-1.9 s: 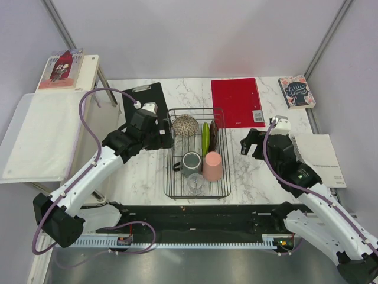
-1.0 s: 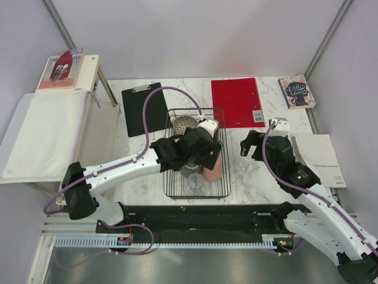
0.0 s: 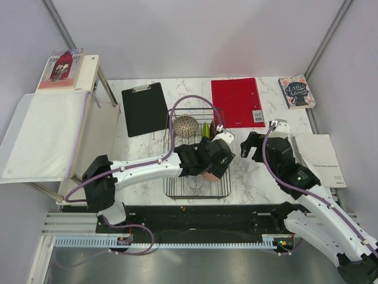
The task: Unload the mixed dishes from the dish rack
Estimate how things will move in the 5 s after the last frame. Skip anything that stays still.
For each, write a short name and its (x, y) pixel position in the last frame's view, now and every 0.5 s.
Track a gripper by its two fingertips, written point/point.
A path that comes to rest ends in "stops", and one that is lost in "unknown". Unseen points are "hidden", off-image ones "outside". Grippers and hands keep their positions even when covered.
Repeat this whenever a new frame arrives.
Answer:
pink plastic cup: (213, 166) (212, 164) (208, 131) (215, 127) (218, 130) (217, 133) (239, 116) (260, 94) (265, 84) (274, 101) (278, 105)
robot's left gripper: (205, 157)/(222, 168) (207, 157)/(220, 166) (189, 126)/(204, 133) (199, 123)/(202, 124) (205, 124)/(202, 125) (205, 127)/(202, 128) (198, 126)/(201, 123) (178, 129)/(187, 121) (172, 140)/(182, 132) (170, 145)/(182, 137) (172, 148)/(184, 139)
robot's right gripper: (242, 144)/(262, 146) (242, 145)/(262, 147) (244, 142)/(263, 146) (237, 144)/(249, 143) (237, 139)/(246, 134) (227, 131)/(230, 130) (245, 124)/(245, 124) (268, 104)/(268, 104) (274, 90)/(274, 90) (283, 107)/(283, 107) (284, 110)/(288, 113)

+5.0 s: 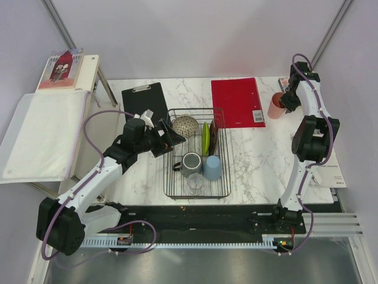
blue plastic cup: (213, 168) (213, 168) (213, 168) (213, 168) (213, 168) (213, 168) (214, 162) (218, 142) (220, 134) (221, 134) (223, 132)
robot's left gripper: (172, 148)/(184, 139) (172, 147)/(184, 139) (180, 149)/(196, 148) (199, 153)/(216, 161) (206, 155)/(223, 165) (208, 159)/(221, 166) (207, 155)/(219, 163) (205, 129)/(215, 136) (212, 125)/(210, 125) (213, 125)/(208, 126) (214, 128)/(211, 127)
robot's right gripper: (284, 110)/(288, 113) (277, 94)/(287, 105) (240, 109)/(253, 115) (242, 128)/(255, 131) (240, 133)/(254, 135) (240, 134)/(253, 136) (241, 134)/(254, 136) (249, 132)/(263, 136) (240, 135)/(252, 134) (233, 133)/(240, 129) (231, 131)/(231, 131)

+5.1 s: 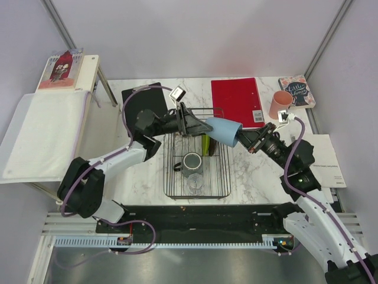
blue plastic cup: (223, 131) (259, 91) (278, 77) (289, 91) (284, 94) (282, 102) hidden (282, 102) stops
clear drinking glass: (196, 183) (196, 183) (196, 183) (196, 183) (196, 183) (196, 183) (196, 183) (196, 183) (196, 183) (197, 183) (209, 172)
robot's left gripper: (214, 130)/(213, 128) (190, 120)/(203, 116) (178, 133)/(194, 127) (177, 136)/(193, 130) (177, 137)/(193, 131) (177, 138)/(193, 132) (178, 141)/(195, 137) (188, 171)/(207, 173) (186, 182)/(205, 182) (189, 182)/(207, 182) (198, 169)/(215, 174)
robot's right gripper: (233, 130)/(233, 130) (270, 96)/(270, 96) (287, 77)/(287, 77) (294, 98)/(294, 98) (292, 99)/(292, 99) (289, 85)/(297, 96) (240, 90)/(251, 98) (229, 135)/(240, 135) (229, 143)/(240, 143) (229, 144)/(240, 144) (233, 139)/(244, 138)

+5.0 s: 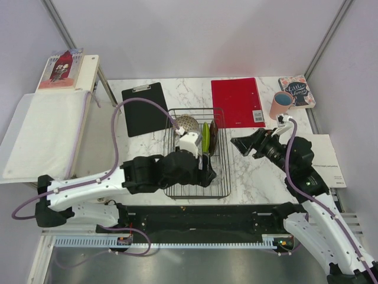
clear drinking glass: (209, 175) (205, 136) (213, 140) (214, 142) (216, 141) (236, 129) (264, 120) (282, 136) (283, 132) stops
robot's left gripper: (198, 169)/(215, 174) (196, 135)/(201, 133) (210, 137)/(205, 136) (211, 139)/(206, 138) (213, 141)/(209, 140) (199, 128)/(203, 121) (183, 143)/(194, 133) (176, 144)/(188, 135) (175, 146)/(188, 138) (175, 148)/(187, 139) (171, 147)/(185, 141)
robot's right gripper: (233, 139)/(244, 138) (238, 140)/(250, 140) (234, 144)/(243, 141) (228, 138)/(232, 134) (223, 137)/(223, 137) (246, 127)/(246, 127) (276, 133)/(276, 133) (290, 145)/(290, 145) (292, 142)/(292, 142) (286, 130)/(292, 138) (277, 109)/(285, 119)

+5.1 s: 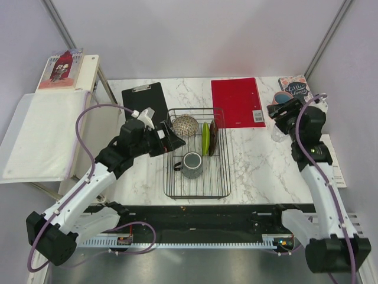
dark grey mug: (190, 165) (190, 165) (191, 165) (193, 164) (195, 163) (193, 163) (192, 162) (195, 163) (201, 159) (207, 146) (209, 134)
robot's left gripper: (169, 148)/(185, 143) (180, 155)/(198, 164) (184, 154)/(200, 165) (189, 155)/(204, 167) (189, 154)/(205, 165) (189, 153)/(205, 165) (189, 153)/(204, 165) (184, 153)/(200, 166) (191, 149)/(205, 157) (200, 140)/(203, 139) (203, 132)/(201, 126)
robot's right gripper: (269, 107)/(277, 116) (244, 131)/(252, 133) (239, 141)/(247, 142) (238, 142)/(246, 142) (237, 143)/(245, 144) (237, 144)/(245, 145) (237, 145)/(245, 146) (237, 145)/(245, 146) (241, 141)/(250, 141) (244, 139)/(253, 139) (237, 144)/(244, 142)

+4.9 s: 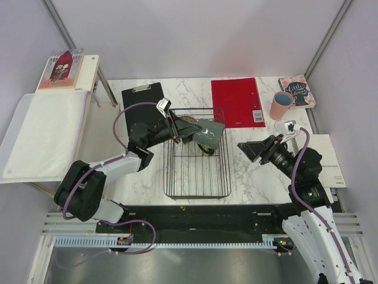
dark grey mug: (209, 134) (210, 135) (214, 137) (231, 133) (261, 121) (267, 145) (265, 150) stops
robot's left gripper: (203, 133)/(202, 128) (206, 133)/(203, 127) (211, 136)/(208, 130) (211, 129)/(213, 122) (192, 128)/(203, 120) (177, 142)/(191, 134) (173, 150)/(189, 142) (172, 151)/(187, 143) (170, 148)/(187, 142) (184, 138)/(203, 137) (192, 135)/(210, 136)
robot's right gripper: (239, 144)/(246, 143) (231, 139)/(236, 137) (217, 136)/(217, 136) (233, 134)/(234, 134) (267, 126)/(269, 126) (275, 155)/(276, 156) (271, 158)/(272, 159) (271, 151)/(276, 155) (265, 127)/(276, 136) (238, 126)/(248, 129) (238, 137)/(248, 138)

